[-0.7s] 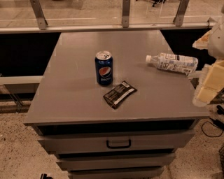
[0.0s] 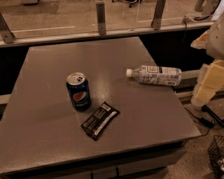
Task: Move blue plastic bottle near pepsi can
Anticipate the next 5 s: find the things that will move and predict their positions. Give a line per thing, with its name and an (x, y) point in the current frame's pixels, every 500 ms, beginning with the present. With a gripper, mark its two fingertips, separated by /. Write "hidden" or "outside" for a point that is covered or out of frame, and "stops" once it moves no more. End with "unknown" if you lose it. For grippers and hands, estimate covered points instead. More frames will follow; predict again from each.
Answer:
robot gripper: (197, 103)/(192, 45) (198, 101)/(194, 43) (194, 95)/(190, 42) (187, 88)/(184, 40) (180, 81)/(177, 38) (178, 83)/(174, 42) (175, 84)/(170, 45) (173, 87)/(166, 49) (171, 91)/(163, 55) (168, 95)/(160, 59) (165, 96)/(157, 65)

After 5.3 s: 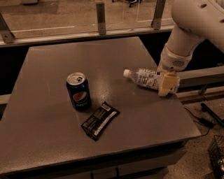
clear plastic water bottle: (153, 80) (151, 80) (148, 78) (141, 71) (134, 69) (127, 70) (122, 74) (118, 77) (115, 80) (113, 83) (111, 86)
robot gripper: (162, 94)/(158, 71) (161, 93)/(157, 72) (159, 91)/(155, 71) (152, 83)/(149, 63) (145, 81)/(141, 62) (139, 83)/(135, 63) (135, 86)/(131, 66) (131, 89)/(127, 69) (128, 92)/(124, 72) (126, 94)/(121, 74) (124, 96)/(118, 76)

